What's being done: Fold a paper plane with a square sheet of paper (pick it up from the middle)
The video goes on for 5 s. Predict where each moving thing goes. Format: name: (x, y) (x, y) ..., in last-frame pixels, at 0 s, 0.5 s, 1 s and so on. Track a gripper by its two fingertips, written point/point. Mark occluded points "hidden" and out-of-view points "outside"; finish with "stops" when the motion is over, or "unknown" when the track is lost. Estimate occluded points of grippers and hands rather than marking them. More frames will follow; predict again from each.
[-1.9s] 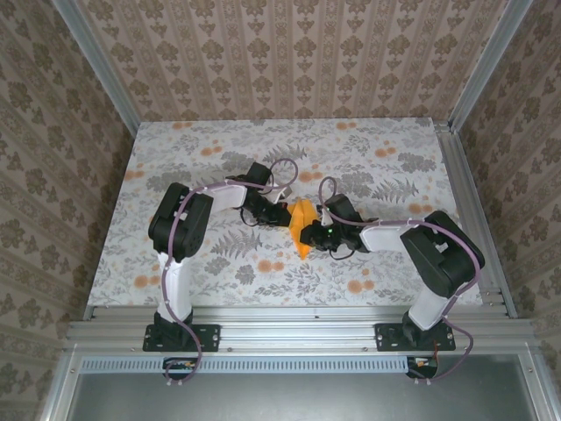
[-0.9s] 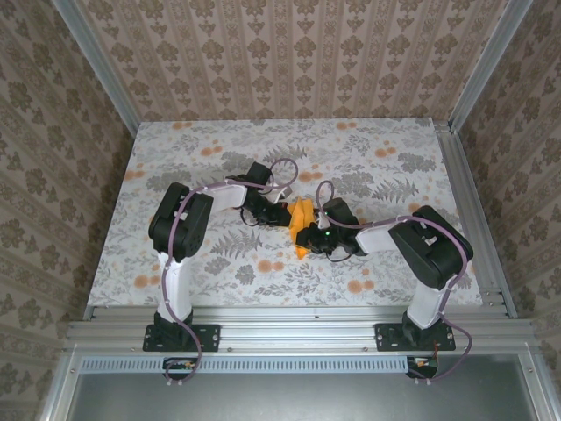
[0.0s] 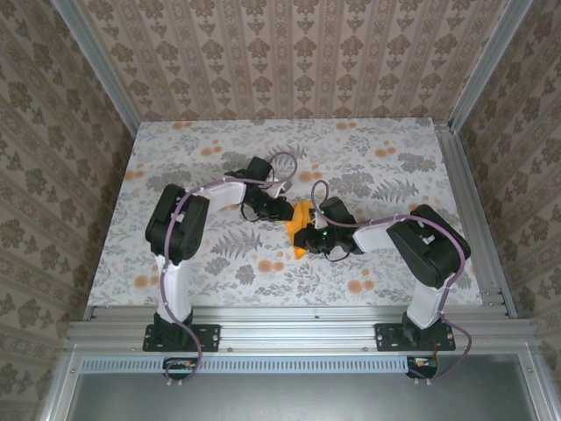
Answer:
robot's right gripper: (292, 245)/(295, 246) (292, 245)/(295, 246) (292, 245)/(295, 246) (292, 246)/(296, 248) (290, 247)/(294, 248) (287, 254)/(291, 255) (291, 255)/(296, 256) (285, 250)/(290, 251) (288, 255)/(293, 256) (291, 261)/(296, 262) (293, 261)/(298, 262)

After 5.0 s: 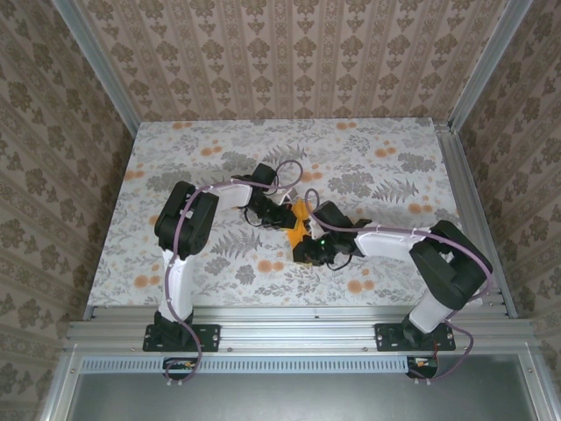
robot's right gripper: (293, 261)/(297, 262) (287, 246)/(291, 248) (292, 258)/(296, 260) (295, 264)/(298, 265) (302, 227)/(304, 228) (298, 219)/(298, 219) (296, 215)/(296, 215) (301, 204)/(302, 205) (304, 199)/(305, 199) (307, 212)/(311, 216) (299, 221)/(304, 225)

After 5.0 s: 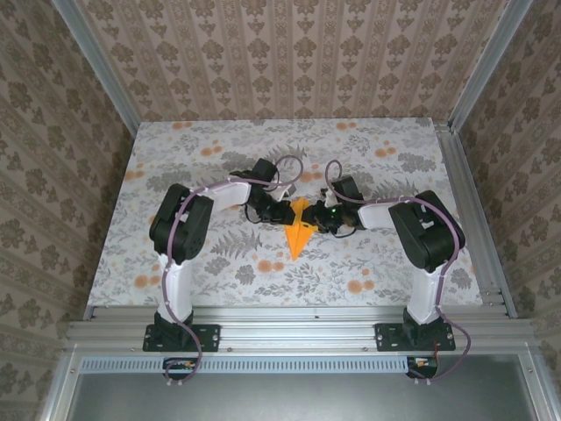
orange folded paper: (299, 225) (294, 226) (292, 228) (291, 228) (289, 228) (288, 228) (287, 220) (280, 194) (275, 186) (276, 188) (279, 190)
robot's left gripper: (290, 225)/(293, 225) (285, 228)/(288, 228) (282, 230)/(283, 230) (282, 231)/(282, 231) (281, 230)/(281, 230) (281, 229)/(281, 229) (267, 211)/(276, 209) (260, 213)/(271, 206) (263, 209)/(273, 200) (271, 202)/(274, 199) (273, 201)/(274, 201)
robot's right gripper: (299, 221)/(304, 225) (293, 219)/(298, 223) (289, 221)/(295, 225) (285, 224)/(292, 227) (284, 224)/(289, 227) (285, 228)/(286, 228) (283, 217)/(283, 217) (277, 191)/(277, 192) (274, 183)/(275, 184) (276, 187)/(276, 187) (279, 187)/(280, 190)

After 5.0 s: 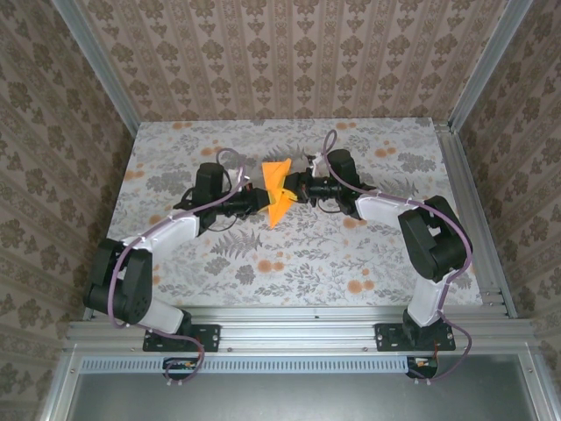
orange folded paper: (279, 190) (257, 193) (283, 214) (300, 227) (304, 235) stops
robot's left gripper: (273, 201)/(274, 201) (254, 203)/(254, 203) (265, 217)/(265, 218) (293, 237)/(297, 242) (290, 235)/(303, 244) (258, 227)/(273, 228) (262, 228)/(276, 227) (267, 228)/(281, 226) (279, 232)/(291, 229) (287, 234)/(296, 232) (293, 232)/(294, 231)
robot's right gripper: (279, 187)/(280, 190) (307, 181)/(312, 189) (330, 177)/(336, 186) (333, 185)/(340, 193) (328, 201)/(336, 208) (300, 233)/(304, 236) (300, 242)/(303, 243) (305, 247)/(305, 247) stops

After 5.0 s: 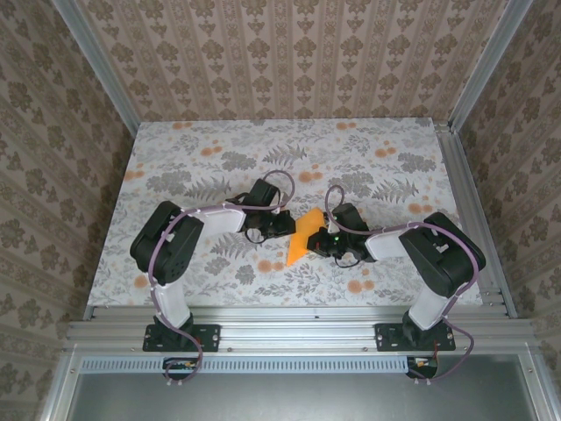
robot's left gripper: (293, 232)/(294, 231) (291, 234)/(291, 234) (291, 234)/(291, 234) (290, 237)/(290, 237) (289, 237)/(289, 237) (288, 237)/(291, 237) (288, 239)/(289, 239) (294, 236)/(294, 236) (297, 240)/(297, 240) (304, 240)/(304, 240) (304, 242)/(304, 242)

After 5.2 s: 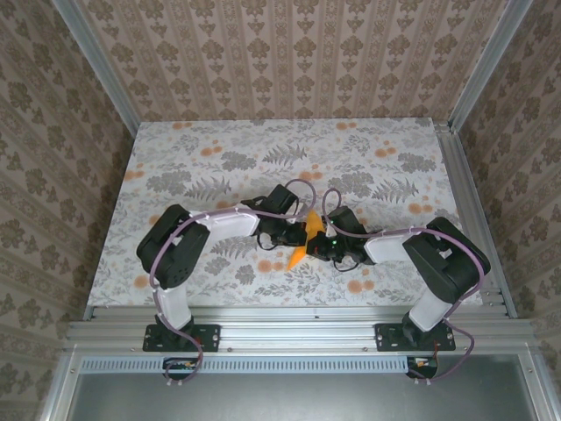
robot's left gripper: (304, 243)/(304, 243) (305, 243)/(305, 243) (304, 244)/(304, 244) (304, 245)/(305, 245) (304, 245)/(305, 245) (304, 245)/(305, 245) (305, 245)/(305, 245) (306, 247)/(308, 247) (300, 246)/(308, 247) (293, 261)/(303, 264) (292, 262)/(300, 265)
robot's right gripper: (306, 251)/(307, 251) (307, 251)/(307, 251) (307, 250)/(308, 250) (308, 248)/(308, 249) (313, 243)/(313, 244) (309, 232)/(312, 236) (307, 233)/(311, 238) (310, 238)/(310, 239) stops

